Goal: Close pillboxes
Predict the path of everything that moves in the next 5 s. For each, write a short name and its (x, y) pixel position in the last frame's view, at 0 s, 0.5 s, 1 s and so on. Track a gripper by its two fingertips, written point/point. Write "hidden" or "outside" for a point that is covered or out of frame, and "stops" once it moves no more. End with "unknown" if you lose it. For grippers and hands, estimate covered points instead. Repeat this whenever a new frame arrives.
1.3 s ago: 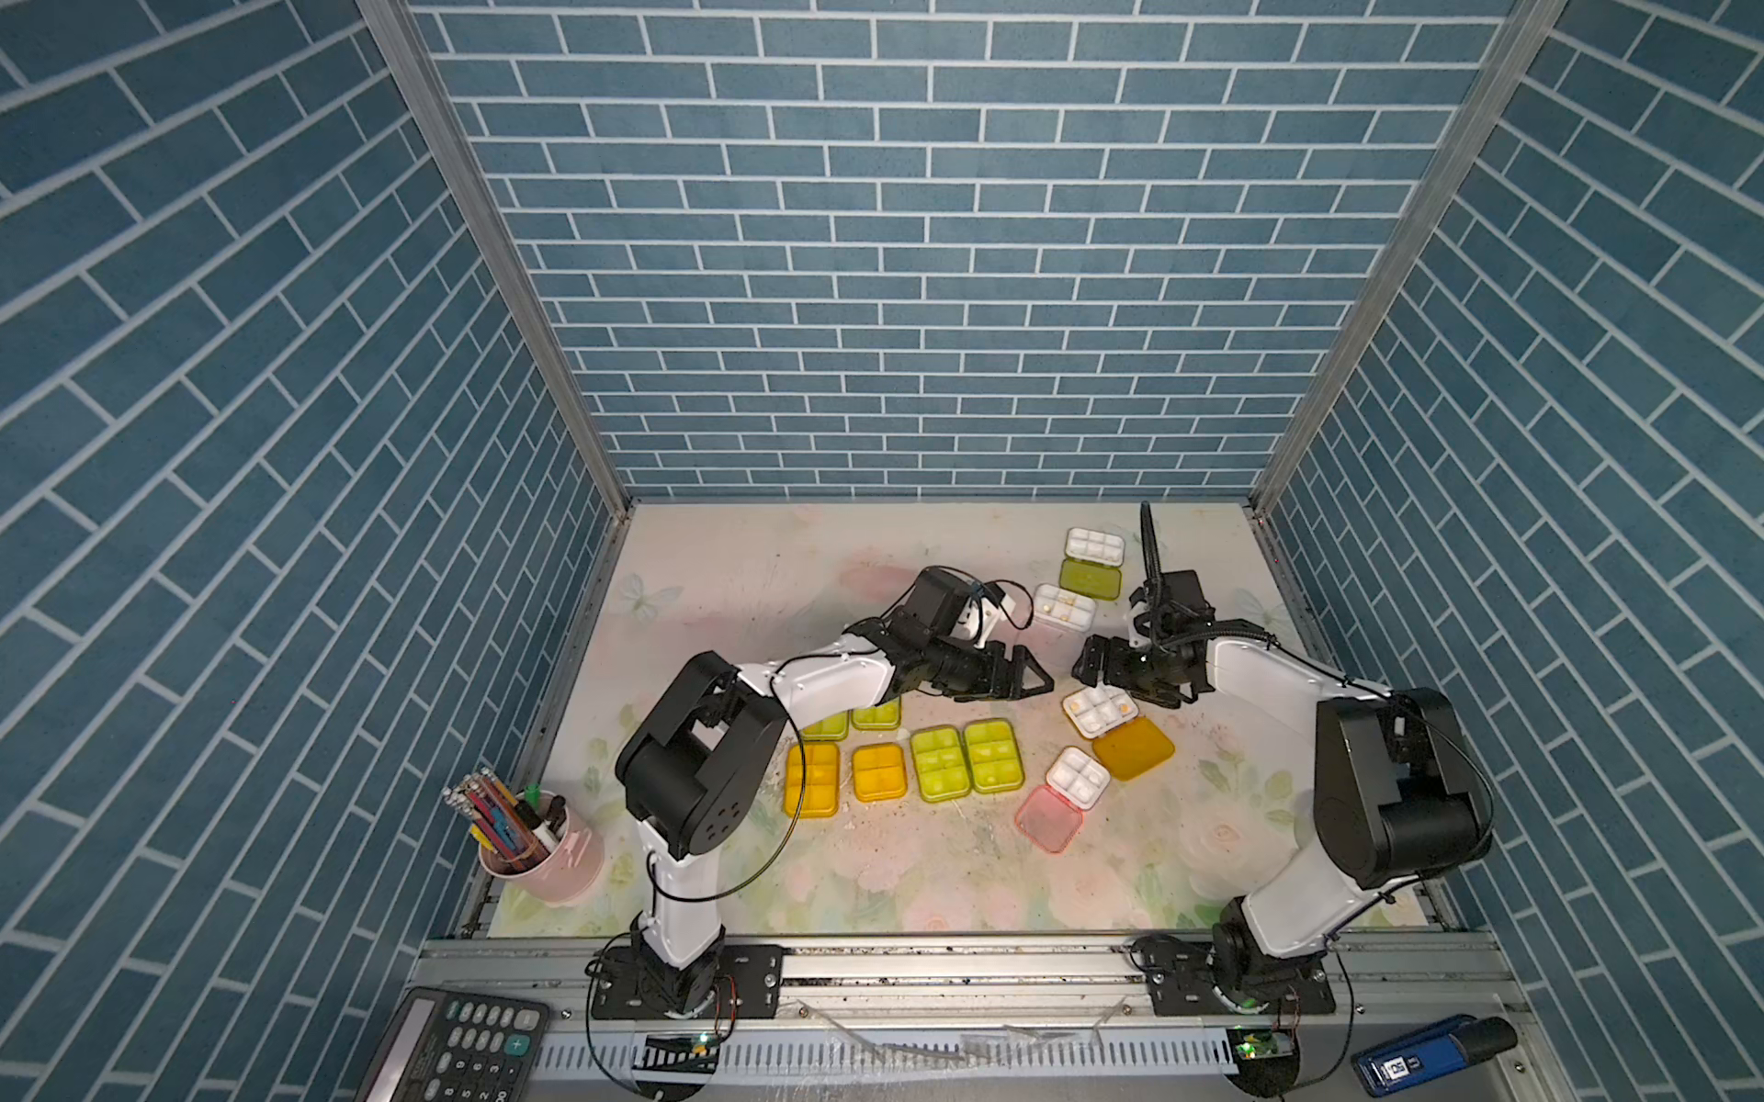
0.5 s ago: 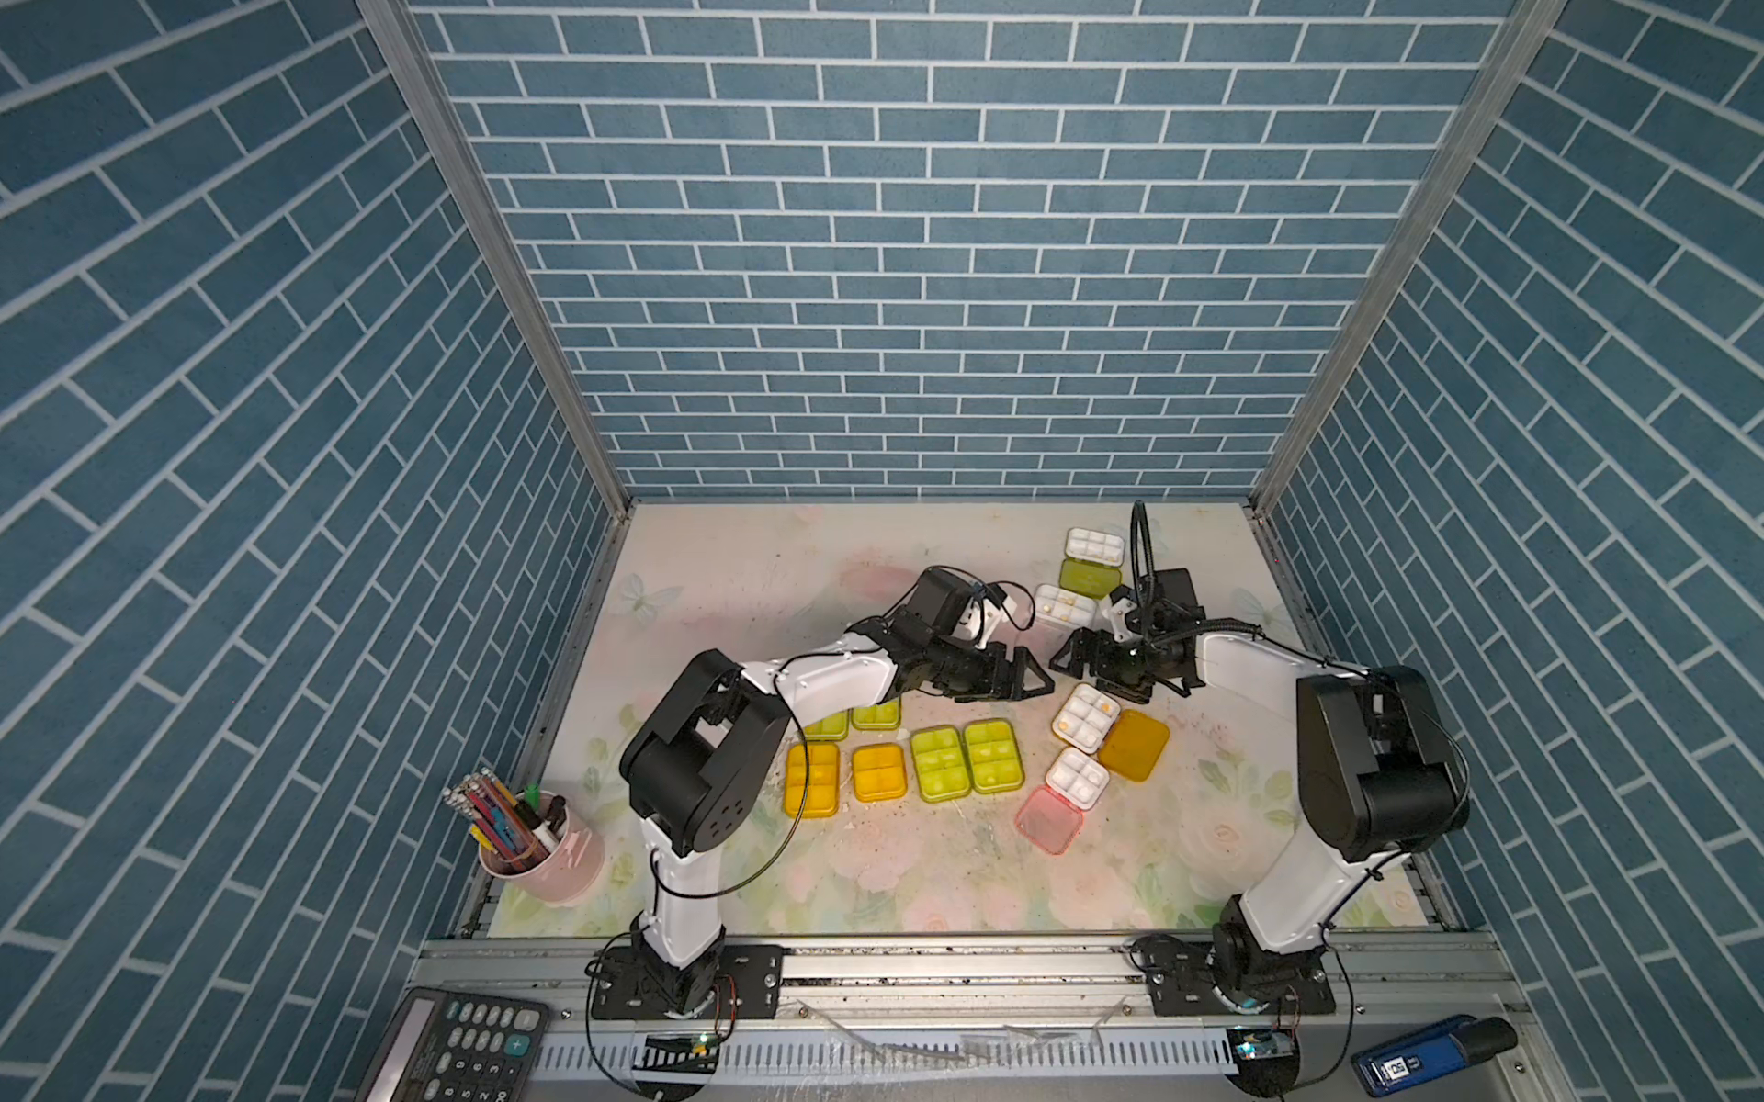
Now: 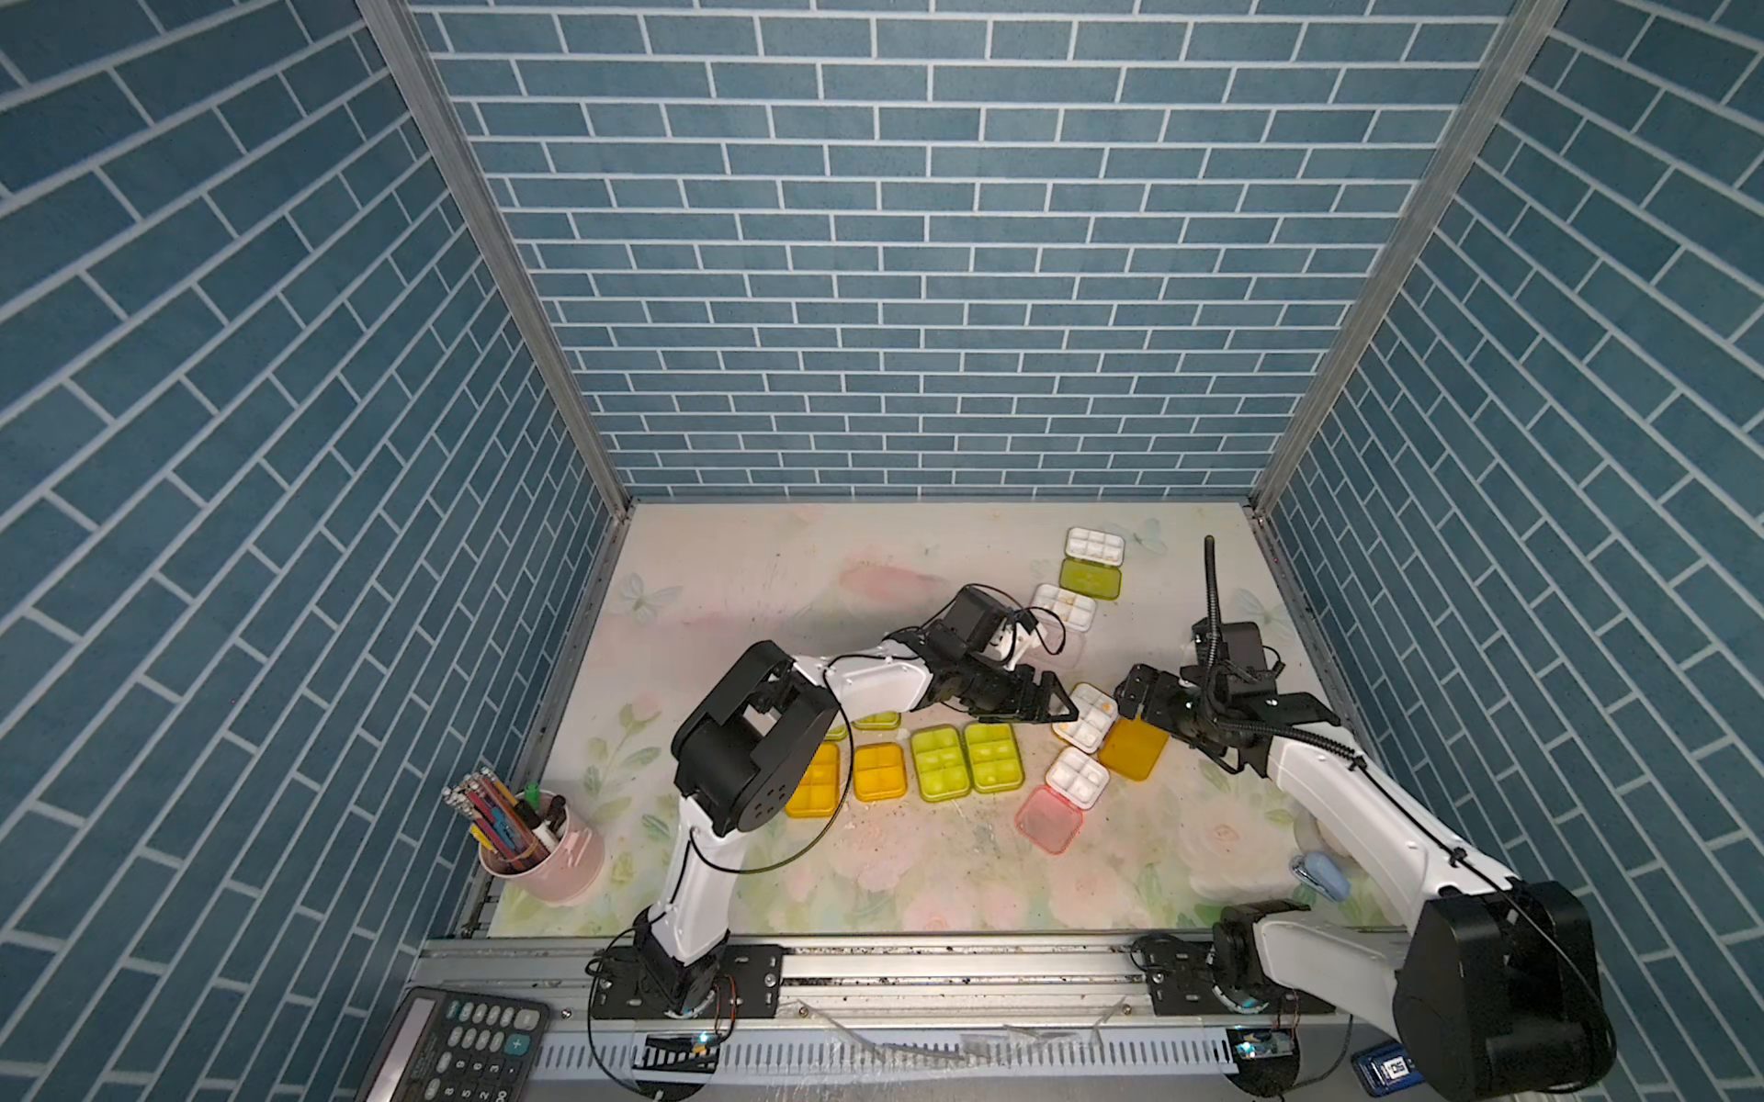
pillbox with orange lid: (1111, 730) (1111, 730) (1111, 730) (1110, 729) (1103, 726) (1097, 722) (1080, 714) stops
robot's left gripper: (1035, 717)/(1076, 716) (1048, 732)/(1089, 732) (1050, 737)/(1090, 738) (1050, 738)/(1090, 739) (1049, 739)/(1090, 740) (1029, 676)/(1072, 677) (955, 640)/(998, 622) stops
robot's right gripper: (1119, 693)/(1178, 719) (1113, 724)/(1162, 761) (1115, 727)/(1161, 766) (1110, 732)/(1154, 772) (1105, 716)/(1145, 754) (1102, 686)/(1139, 722) (1080, 664)/(1116, 698) (1057, 659)/(1095, 690) (1071, 708)/(1120, 725) (1080, 726)/(1131, 737) (1078, 726)/(1128, 734)

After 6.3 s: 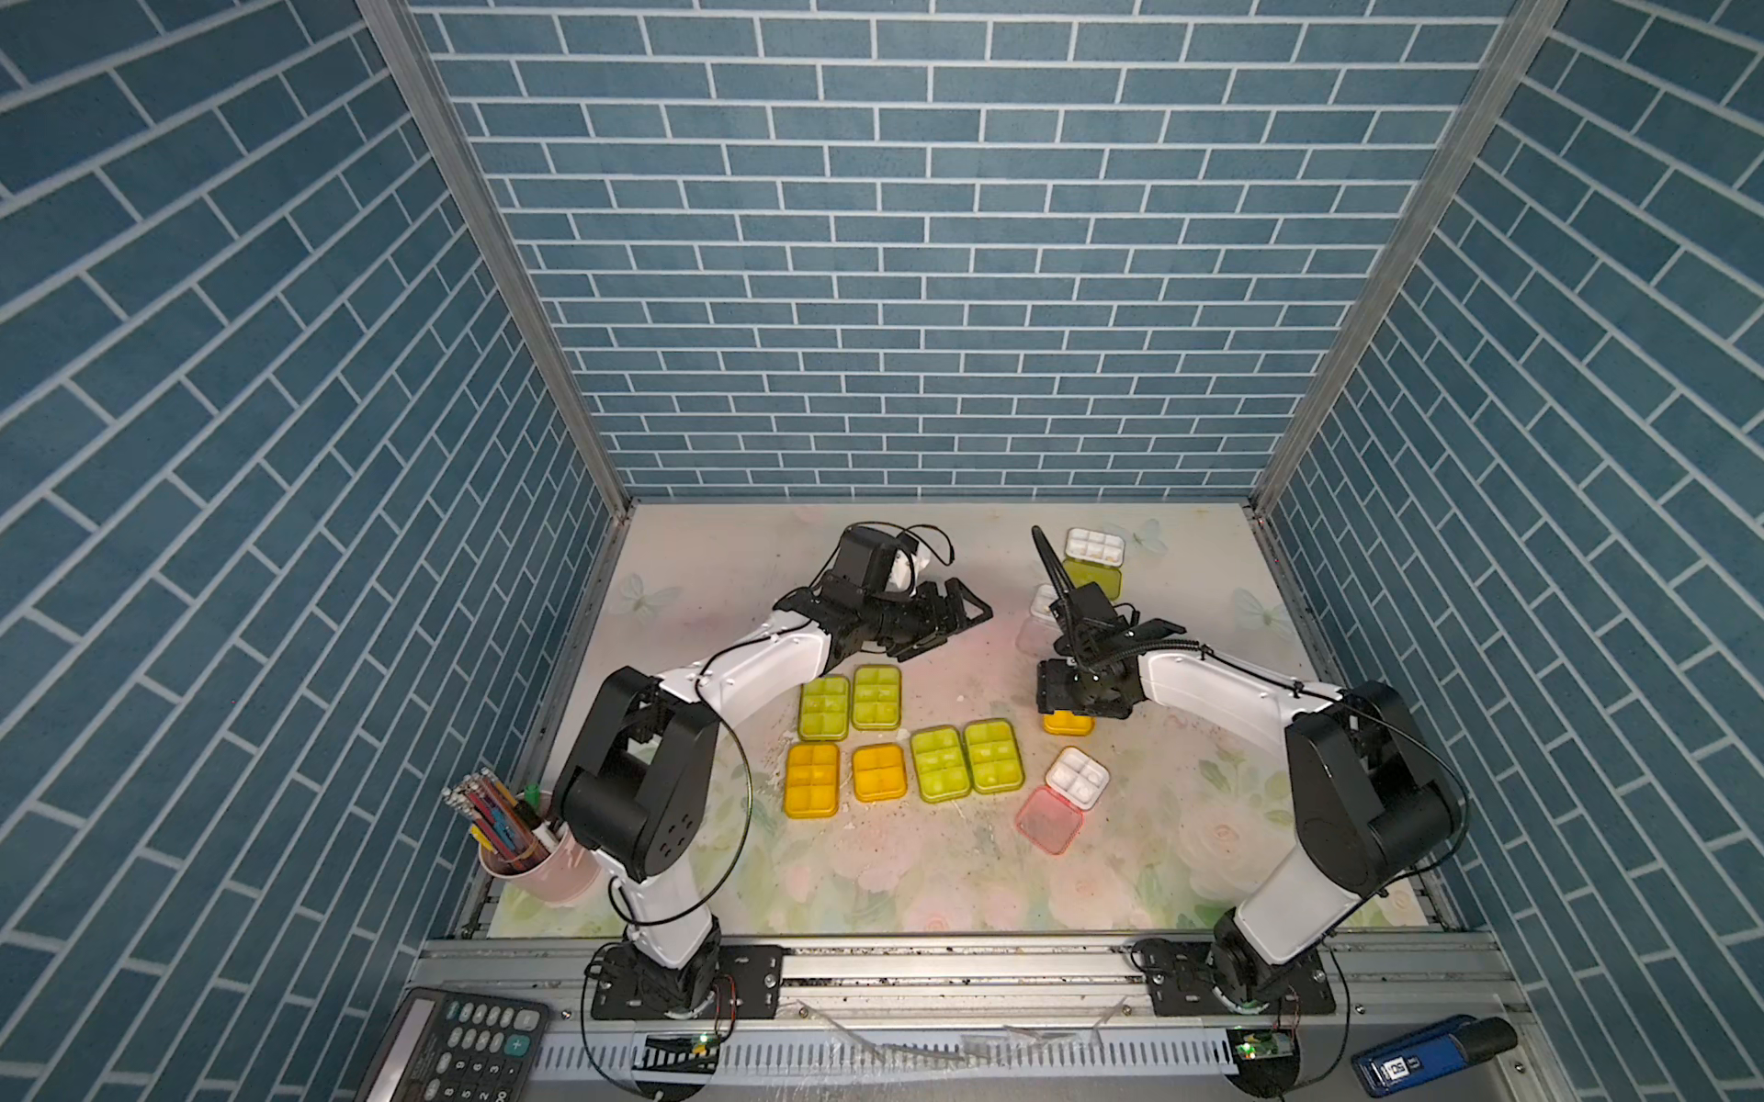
pillbox with orange lid: (1067, 705) (984, 680) (937, 686) stops
robot's left gripper: (947, 635)/(990, 612) (900, 612)/(941, 584) (866, 603)/(904, 570) (867, 603)/(904, 569) (870, 602)/(905, 567) (879, 605)/(916, 571) (894, 612)/(932, 582) (893, 615)/(932, 585) (892, 615)/(931, 586) (902, 620)/(942, 592) (945, 637)/(988, 616)
robot's right gripper: (1040, 699)/(1086, 702) (958, 674)/(1002, 673) (910, 684)/(953, 682) (908, 696)/(952, 695) (907, 702)/(956, 701) (957, 697)/(1003, 695) (961, 796)/(1003, 786) (952, 808)/(997, 800) (973, 822)/(1020, 816) (1034, 850)/(1085, 846) (1066, 843)/(1120, 841)

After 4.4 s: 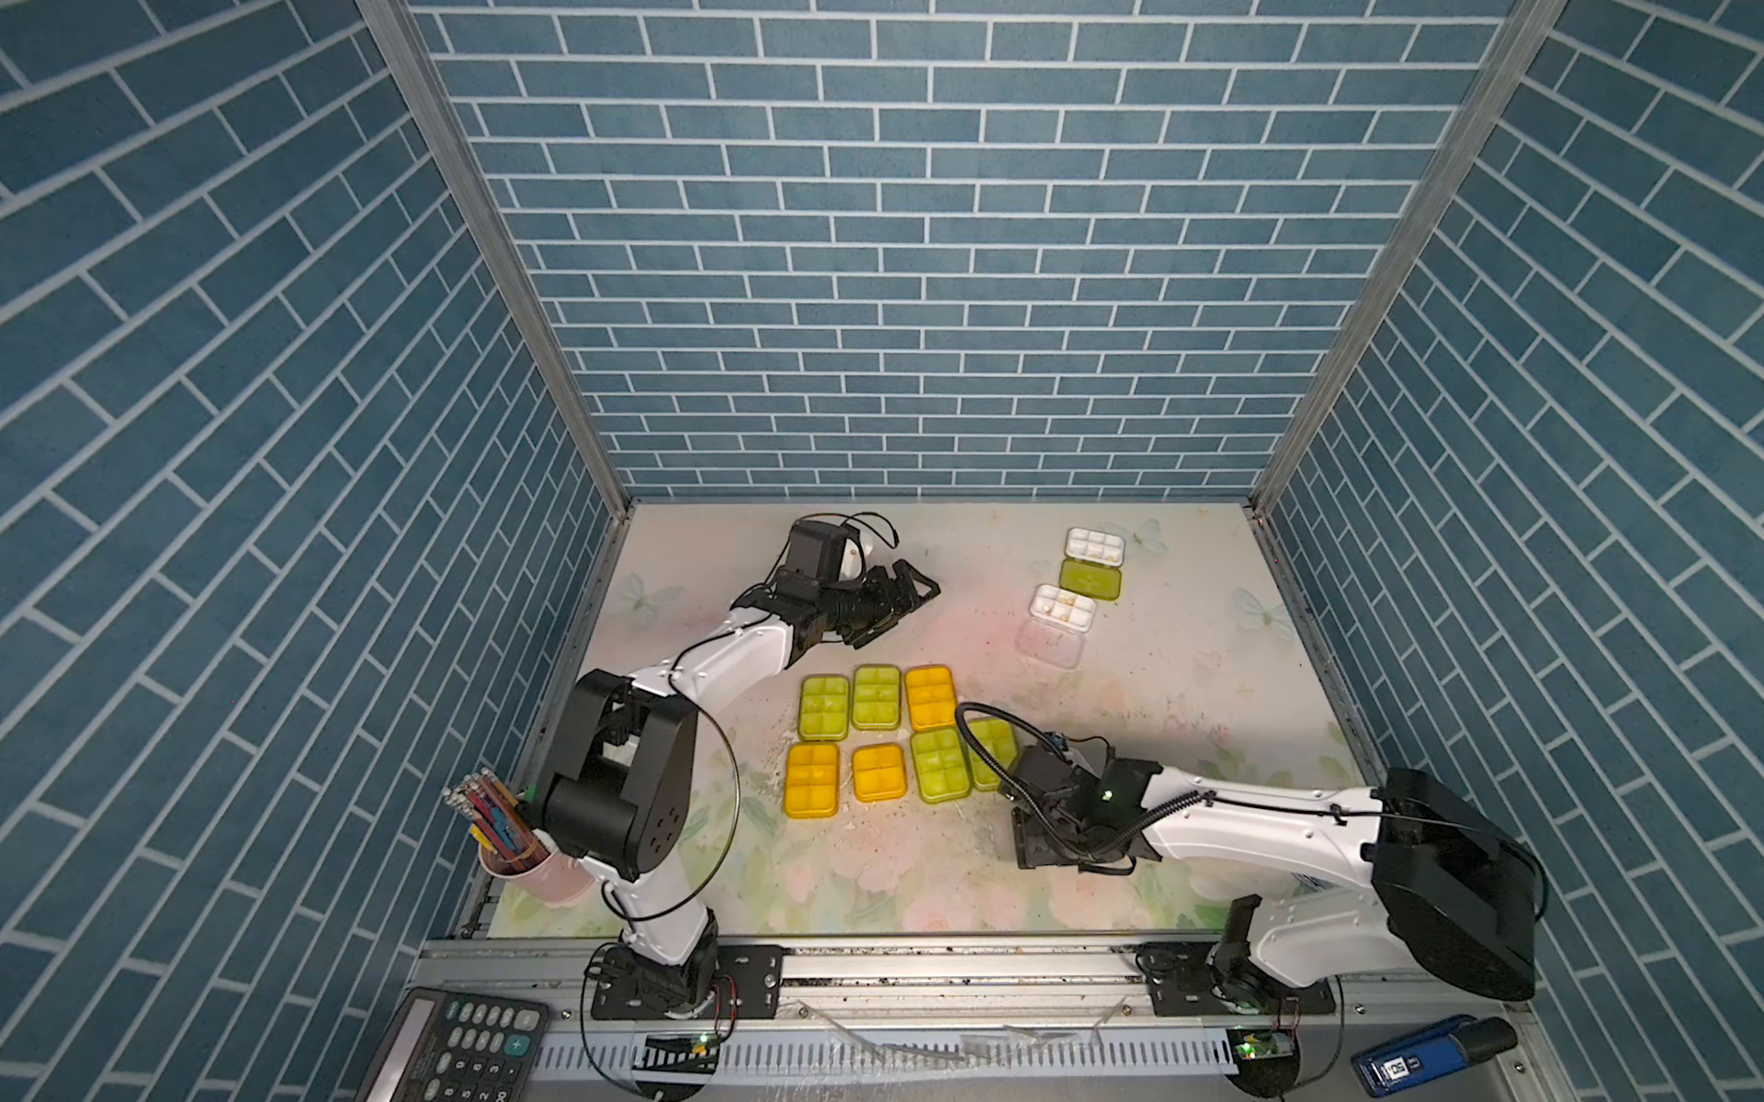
robot's left gripper: (898, 618)/(938, 589) (933, 632)/(975, 609) (988, 677)/(1035, 663) (1022, 713)/(1070, 706) (1038, 729)/(1085, 726) (1045, 755)/(1093, 754) (1046, 762)/(1095, 762) (1045, 767)/(1095, 766) (1046, 767)/(1095, 766) (1057, 764)/(1104, 760) (1044, 749)/(1089, 737)
robot's right gripper: (1020, 844)/(1070, 840) (1063, 847)/(1117, 845) (1093, 806)/(1148, 814) (1109, 802)/(1160, 822) (1112, 804)/(1160, 831) (1113, 819)/(1163, 849) (1103, 802)/(1147, 836) (1101, 797)/(1142, 832) (1101, 791)/(1140, 826) (1094, 774)/(1128, 807) (1089, 759)/(1123, 792)

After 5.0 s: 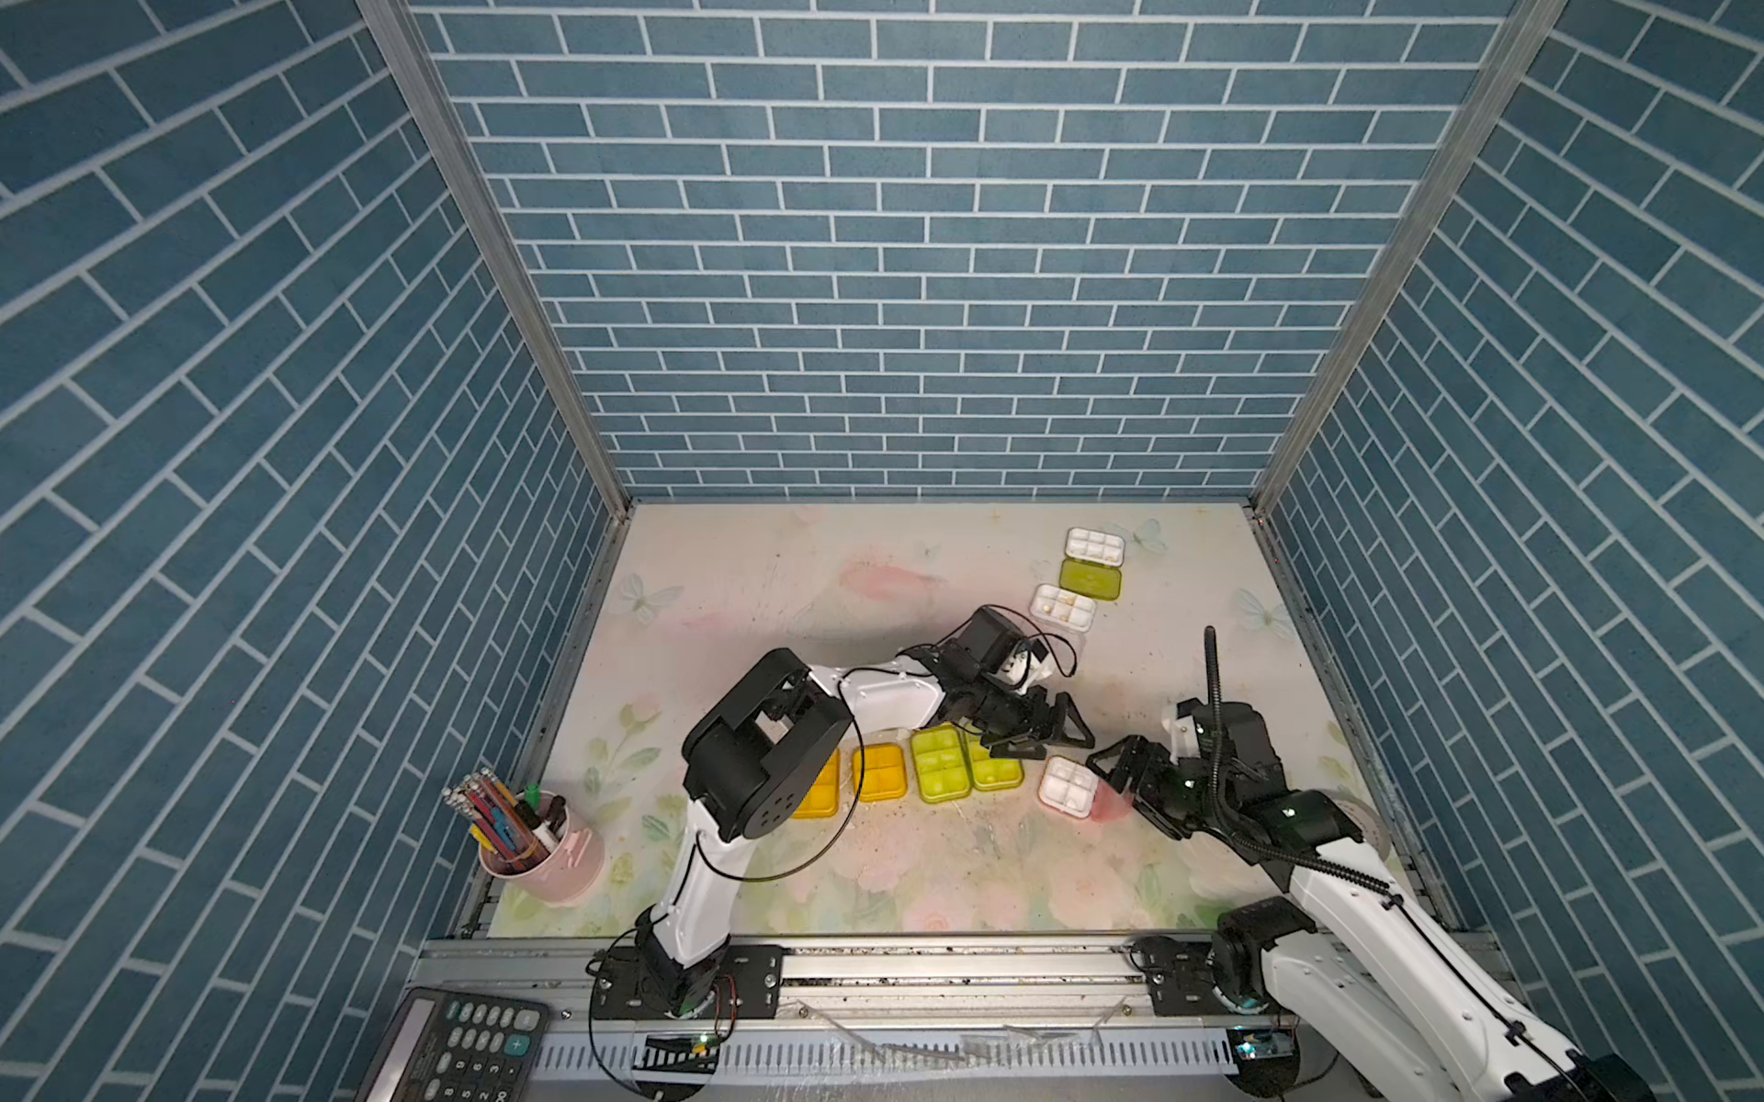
pillbox with pink lid: (1083, 791) (1075, 791) (1072, 788) (1067, 788) (1067, 788) (1067, 788) (1067, 788) (1068, 789) (1079, 800) (1089, 807) (1057, 762)
robot's left gripper: (1046, 753)/(1092, 742) (998, 653)/(1039, 636) (986, 659)/(1028, 639) stops
robot's right gripper: (1090, 761)/(1124, 793) (1079, 745)/(1115, 777) (1071, 733)/(1106, 763) (1068, 731)/(1105, 760) (1080, 771)/(1125, 793) (1075, 780)/(1124, 791) (1066, 772)/(1125, 783) (1041, 773)/(1099, 781) (1054, 783)/(1107, 790) (1062, 804)/(1113, 810) (1037, 751)/(1087, 753)

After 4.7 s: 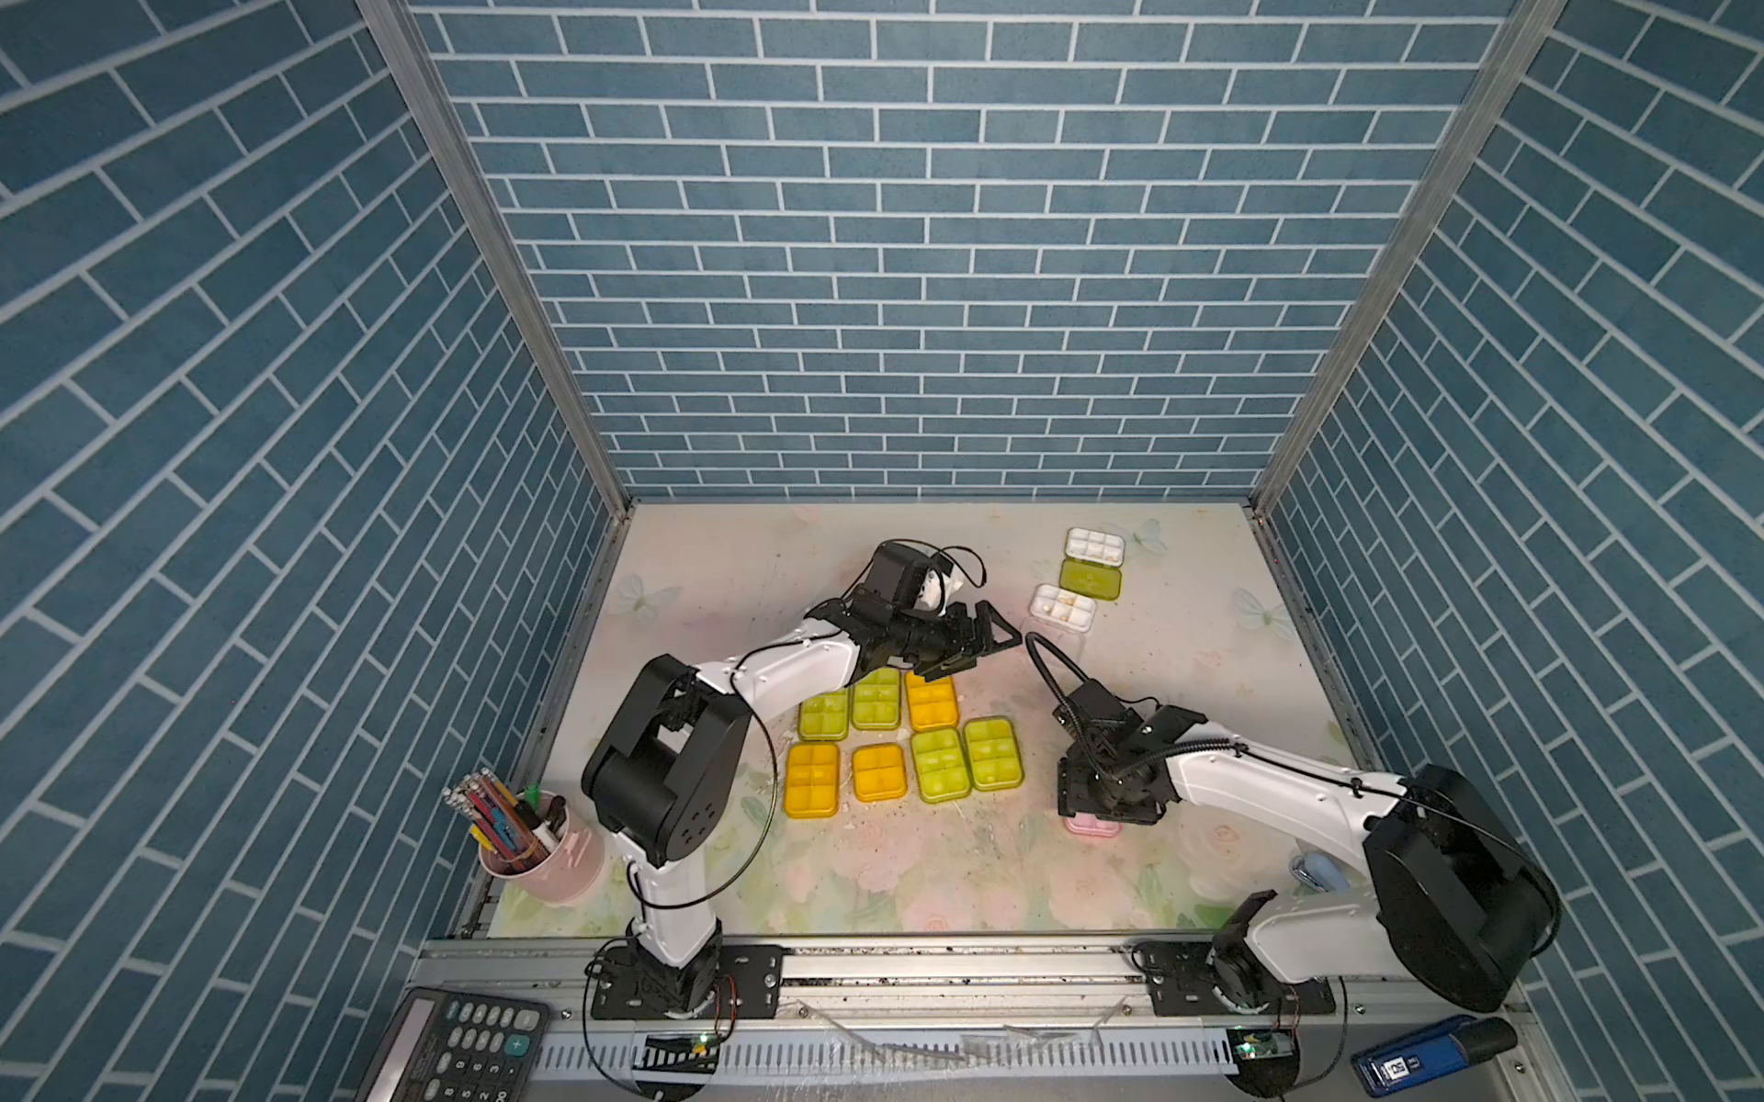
pillbox with pink lid: (1092, 807) (1034, 731) (994, 685) (991, 696) stops
white pillbox with clear lid: (1056, 625) hidden hidden (1056, 625) (1056, 625) (1056, 625) (1056, 625) (1056, 625) (1051, 627) (1022, 637) (1011, 639)
robot's left gripper: (977, 660)/(1020, 639) (957, 633)/(998, 612) (933, 621)/(975, 597) (930, 628)/(971, 603) (934, 624)/(975, 599) (935, 625)/(975, 599) (945, 627)/(985, 603) (972, 617)/(1010, 592) (979, 622)/(1015, 594) (958, 636)/(992, 608) (952, 609)/(988, 582)
robot's right gripper: (1064, 802)/(1115, 808) (1004, 712)/(1053, 711) (969, 678)/(1014, 676) (970, 694)/(1015, 694) (968, 698)/(1013, 700) (964, 692)/(1018, 695) (1053, 621)/(1108, 633) (1071, 607)/(1118, 628) (1048, 588)/(1084, 607) (975, 584)/(1007, 596) (1011, 575)/(1047, 591)

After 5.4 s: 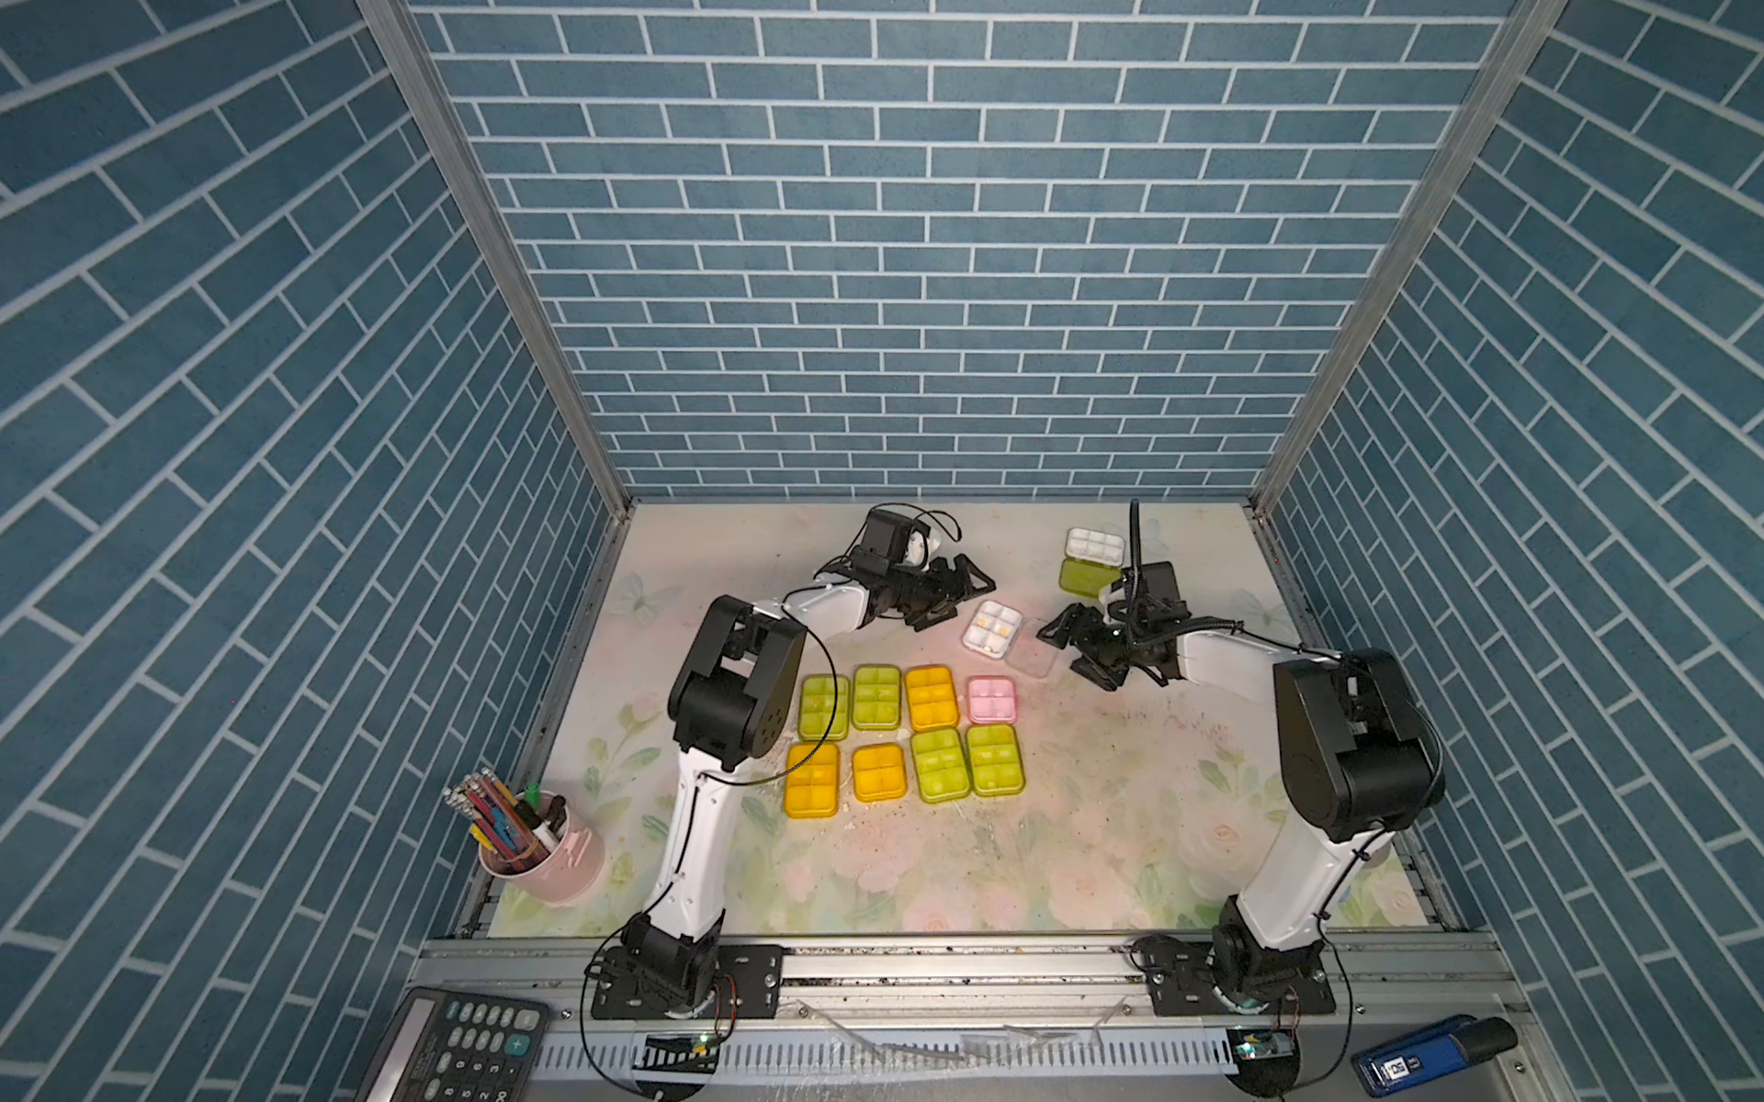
robot's left gripper: (957, 610)/(993, 585) (958, 624)/(995, 600) (961, 630)/(998, 606) (965, 635)/(1000, 610) (968, 646)/(1003, 619) (904, 581)/(939, 550) (886, 620)/(920, 583) stops
robot's right gripper: (1039, 634)/(1070, 664) (1038, 626)/(1064, 660) (1029, 617)/(1052, 650) (1023, 608)/(1043, 638) (1012, 596)/(1033, 625) (999, 588)/(1020, 613) (1022, 617)/(1058, 630) (1003, 630)/(1041, 638) (1001, 631)/(1039, 637) (989, 629)/(1028, 633) (971, 626)/(1018, 628)

